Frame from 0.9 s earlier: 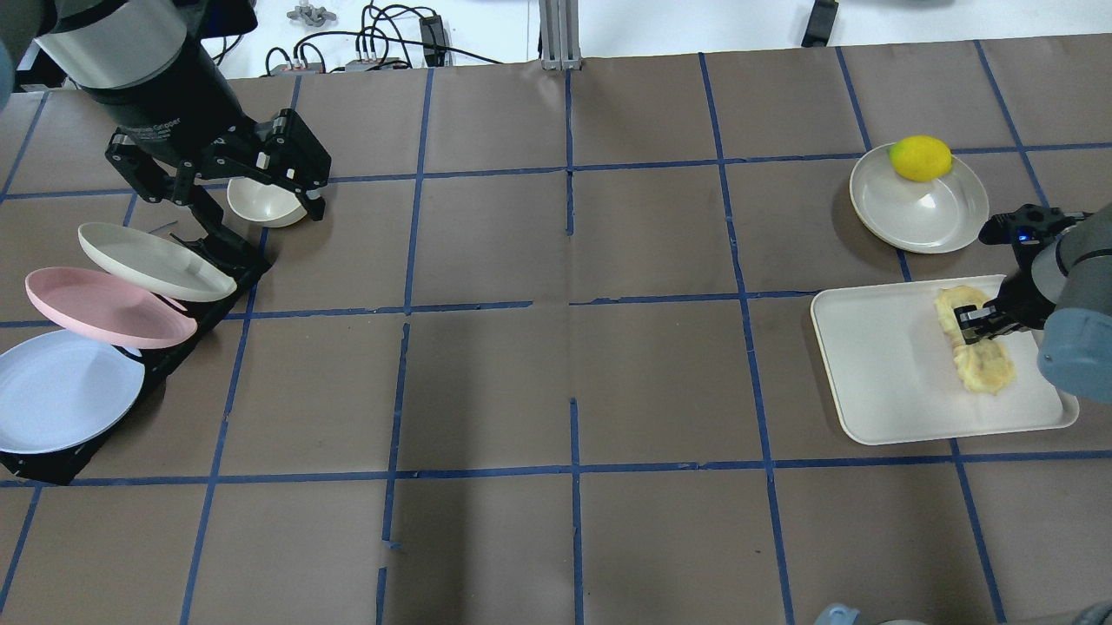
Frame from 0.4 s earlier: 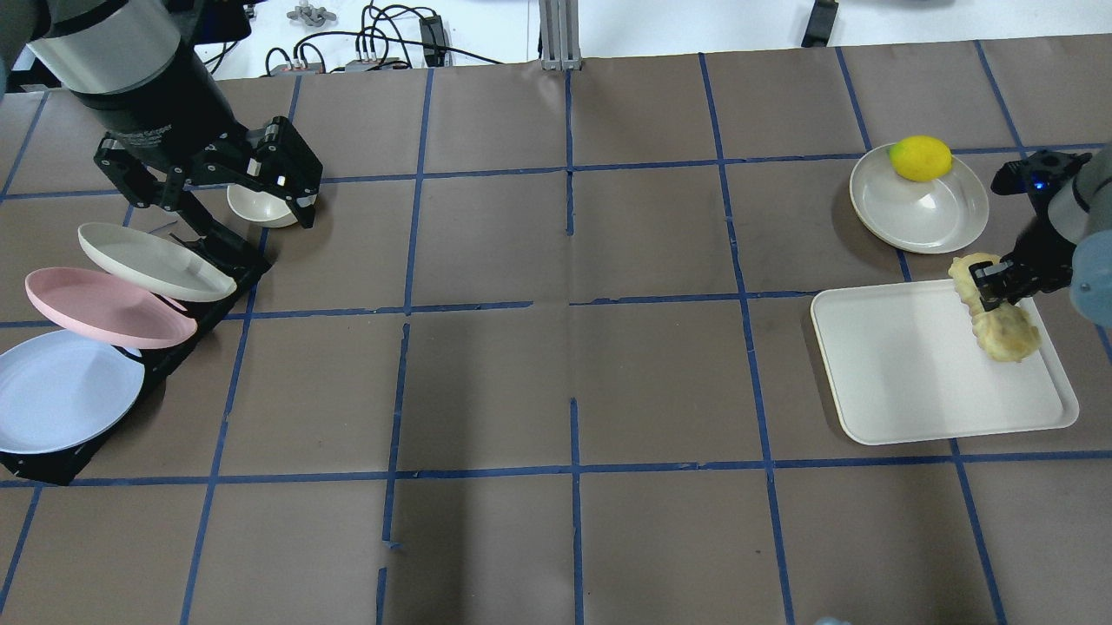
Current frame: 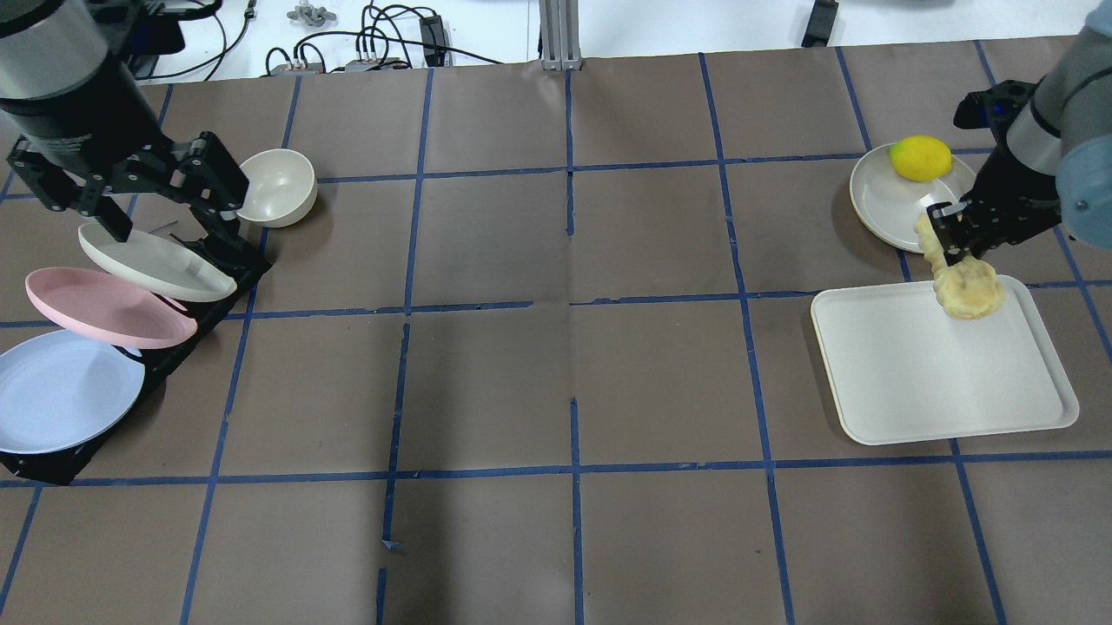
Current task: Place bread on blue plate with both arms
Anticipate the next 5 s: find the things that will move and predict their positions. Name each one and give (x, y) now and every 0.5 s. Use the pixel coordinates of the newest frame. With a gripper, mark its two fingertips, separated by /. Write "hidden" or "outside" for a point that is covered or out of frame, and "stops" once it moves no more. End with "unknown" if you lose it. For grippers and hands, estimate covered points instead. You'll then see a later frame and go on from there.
long yellow bread: (959, 273) (896, 219) (817, 205) (808, 208) stops
blue plate: (63, 391) (63, 391) (63, 391) (63, 391) (63, 391) (63, 391) (61, 393) (51, 402) (27, 414) (26, 411) (95, 379)
robot's left gripper: (121, 232)/(222, 231) outside/(29, 267) outside outside outside outside/(13, 372) outside/(13, 381) outside outside outside (4, 349)/(8, 348)
robot's right gripper: (950, 259)/(964, 258) (891, 204)/(906, 204) (808, 184)/(823, 185) (801, 191)/(817, 193) stops

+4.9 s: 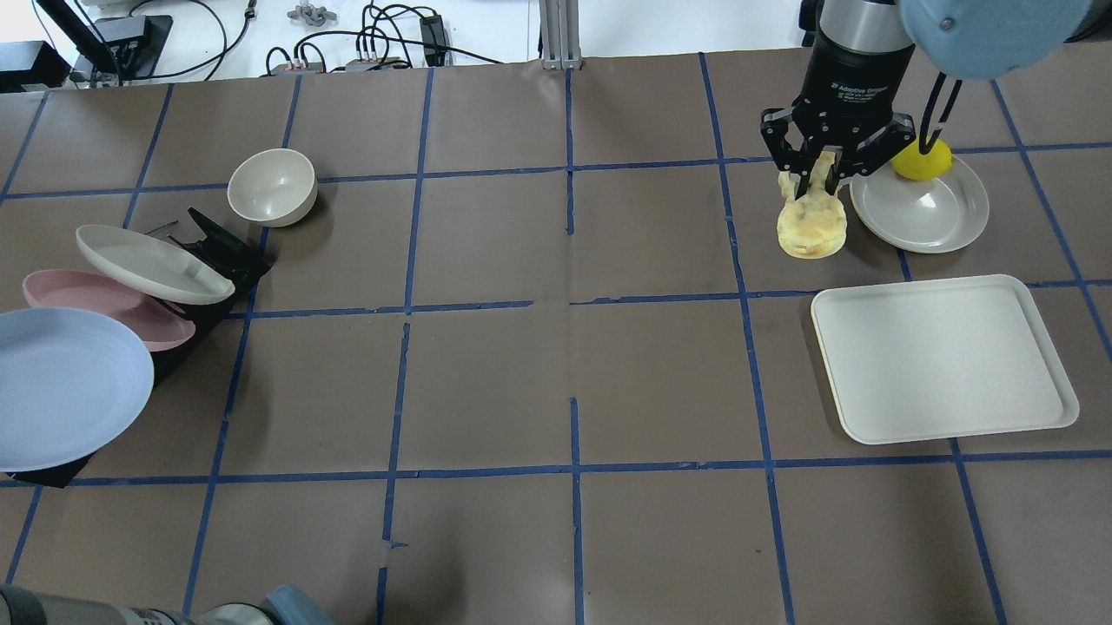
long yellow bread: (811, 215) (810, 215) (810, 215) (810, 215) (808, 215) (746, 214) (636, 221) (590, 233) (582, 245) (573, 257) (572, 259)
blue plate: (57, 389) (197, 351) (337, 315) (462, 294) (534, 280) (562, 278) stops
robot's left gripper: outside (93, 329)/(98, 328) (267, 298)/(272, 297) (415, 278)/(420, 277) (496, 271)/(501, 270) (475, 251)/(510, 240) (328, 238)/(399, 220) (209, 255)/(298, 252) (236, 242)/(327, 241) (247, 205)/(337, 207) (244, 196)/(336, 198)
robot's right gripper: (800, 197)/(823, 199) (798, 196)/(822, 198) (797, 195)/(822, 197) (797, 195)/(822, 197) (794, 195)/(818, 197) (741, 193)/(764, 195) (616, 202)/(639, 205) (568, 211)/(593, 215) (540, 194)/(600, 204) (557, 184)/(620, 186) (637, 139)/(706, 130)

